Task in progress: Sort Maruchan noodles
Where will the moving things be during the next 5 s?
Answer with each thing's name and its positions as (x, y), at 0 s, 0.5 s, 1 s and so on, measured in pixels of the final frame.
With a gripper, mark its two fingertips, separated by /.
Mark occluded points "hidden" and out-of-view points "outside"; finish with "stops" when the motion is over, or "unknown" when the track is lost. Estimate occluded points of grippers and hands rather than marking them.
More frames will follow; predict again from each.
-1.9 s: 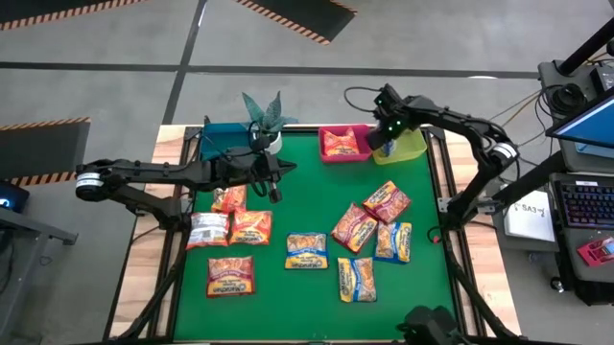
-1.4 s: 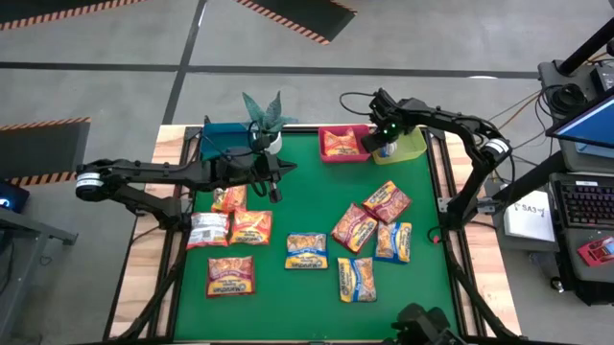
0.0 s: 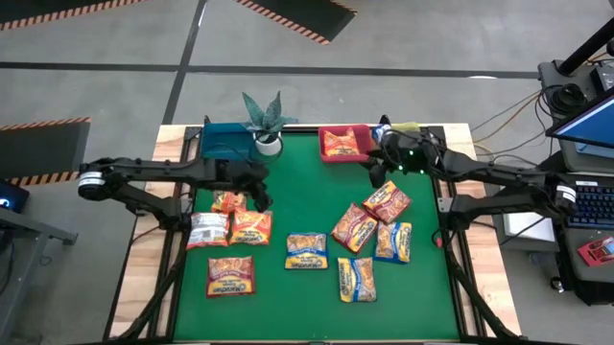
orange ramen packet: (229, 196) (229, 196) (229, 196) (229, 194) (239, 187) (272, 177) (313, 152) (337, 127) (335, 129) stops
robot's left gripper: (265, 187)/(265, 187) (238, 190)/(239, 191) (230, 189)/(240, 196) (231, 193)/(237, 197) (238, 194)/(238, 194) (270, 177)/(270, 177) (307, 153)/(307, 153) (333, 131)/(333, 131) (337, 130)/(337, 130) (332, 135)/(332, 135) (329, 134)/(330, 134)
robot's right gripper: (359, 161)/(365, 153) (359, 163)/(364, 154) (359, 163)/(363, 153) (359, 164)/(364, 155) (359, 164)/(364, 155) (359, 164)/(364, 155) (360, 167)/(365, 157) (371, 165)/(375, 155) (371, 166)/(375, 157) (366, 160)/(371, 151) (347, 157)/(352, 148)

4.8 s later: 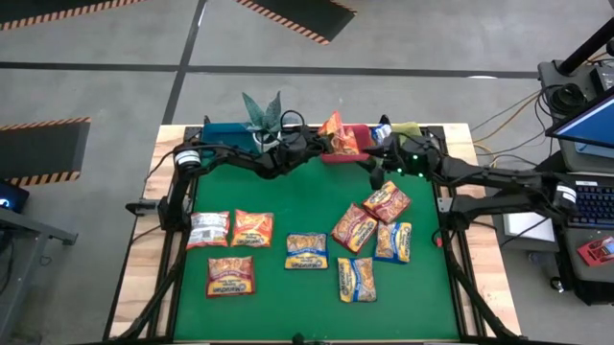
orange ramen packet: (333, 132) (332, 135) (335, 140) (338, 141) (341, 142) (341, 143) (339, 142) (337, 141) stops
robot's left gripper: (332, 134)/(332, 134) (329, 134)/(329, 134) (330, 136)/(334, 135) (335, 126)/(341, 130) (335, 136)/(338, 139) (340, 130)/(342, 132) (342, 132)/(343, 133) (341, 133)/(343, 135) (336, 153)/(336, 156) (319, 187)/(320, 190) (318, 190)/(318, 193)
robot's right gripper: (356, 160)/(360, 151) (340, 158)/(345, 149) (341, 158)/(346, 150) (346, 158)/(351, 149) (357, 158)/(362, 149) (357, 158)/(362, 149) (357, 158)/(362, 149) (358, 160)/(363, 151) (358, 189)/(362, 182) (362, 235)/(364, 228) (376, 245)/(381, 237)

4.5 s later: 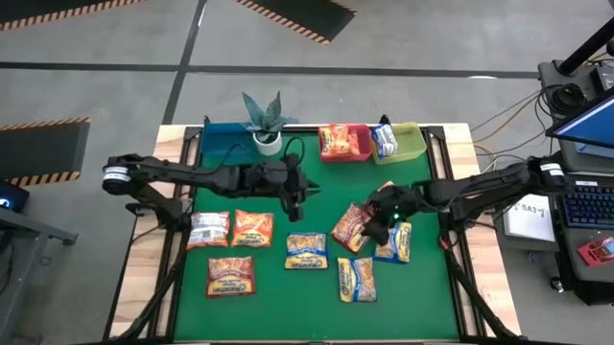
dark red ramen packet: (354, 227) (354, 227) (327, 219) (316, 213) (317, 212) (319, 211) (320, 211) (319, 211) (319, 212) (319, 210) (306, 206)
blue ramen packet: (392, 241) (391, 241) (361, 228) (351, 222) stops
blue ramen packet: (306, 250) (306, 250) (297, 254) (292, 256) stops
robot's left gripper: (319, 187)/(320, 190) (318, 190)/(318, 193) (308, 193)/(309, 196) (302, 200)/(304, 208) (298, 191)/(304, 202) (296, 197)/(304, 205) (298, 198)/(308, 204) (308, 211)/(317, 216) (313, 213)/(315, 215) (314, 212)/(314, 212) (299, 207)/(299, 208)
robot's right gripper: (362, 235)/(364, 228) (376, 245)/(381, 237) (337, 226)/(339, 216) (333, 215)/(335, 205) (325, 220)/(328, 211) (330, 218)/(333, 209) (330, 218)/(333, 209) (329, 218)/(332, 209) (330, 215)/(332, 207) (334, 204)/(336, 194) (341, 193)/(343, 182)

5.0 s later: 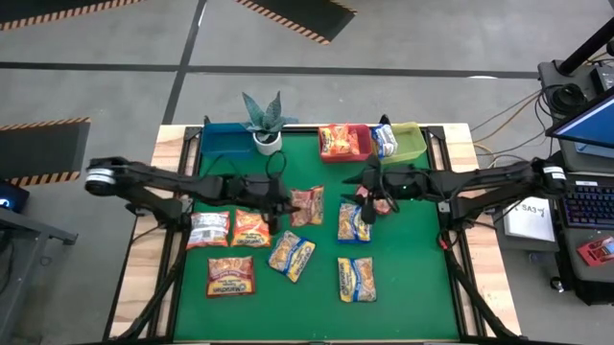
dark red ramen packet: (306, 206) (268, 157) (205, 101) (210, 112) (218, 129) (211, 137) (211, 140) (211, 141) (210, 137) stops
robot's left gripper: (299, 207)/(299, 208) (261, 160)/(261, 160) (207, 111)/(207, 111) (209, 119)/(209, 119) (216, 128)/(216, 128) (211, 134)/(211, 134) (210, 142)/(210, 142) (208, 137)/(209, 137) (205, 133)/(206, 133) (203, 128)/(208, 132) (199, 126)/(205, 131)
robot's right gripper: (341, 193)/(343, 182) (342, 183)/(344, 172) stops

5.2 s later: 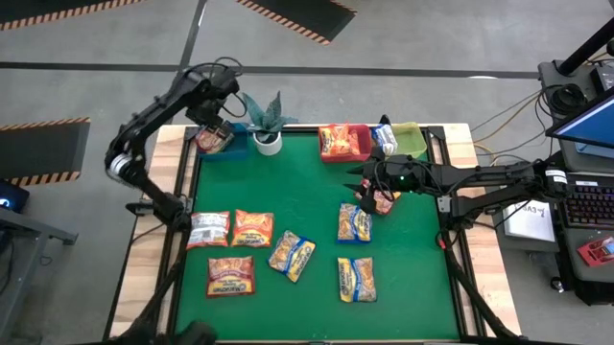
blue ramen packet: (354, 222) (354, 222) (354, 222) (354, 222) (351, 222) (336, 222) (333, 221) (333, 221) (332, 219) (331, 216) (330, 212)
robot's left gripper: (202, 124)/(209, 128) (262, 149)/(267, 156) (290, 191)/(292, 200) (302, 197)/(304, 206) (312, 203)/(313, 211) (313, 215)/(313, 222) (315, 228)/(316, 233) (316, 231)/(316, 233) (316, 232)/(316, 234) (315, 232)/(316, 234) (310, 218)/(310, 220)
robot's right gripper: (344, 184)/(347, 173) (349, 201)/(353, 193) (367, 229)/(373, 224) (373, 231)/(381, 228) (361, 224)/(368, 222) (332, 223)/(337, 219) (347, 227)/(354, 224) (340, 223)/(350, 218) (326, 225)/(334, 221) (323, 224)/(326, 221) (326, 210)/(326, 210)

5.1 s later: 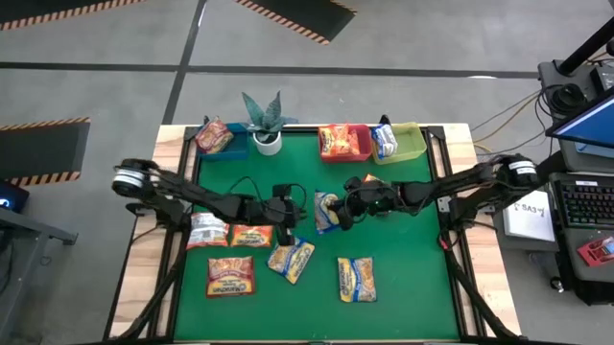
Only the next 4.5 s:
blue ramen packet: (330, 212) (351, 181) (387, 144) (401, 138) stops
robot's left gripper: (307, 213)/(307, 215) (297, 189)/(297, 191) stops
robot's right gripper: (328, 205)/(328, 205) (347, 173)/(347, 173) (395, 134)/(395, 134) (404, 128)/(404, 128) (396, 124)/(396, 124) (395, 130)/(395, 130) (394, 139)/(395, 138) (395, 134)/(400, 130) (406, 136)/(409, 133) (406, 127)/(410, 125)

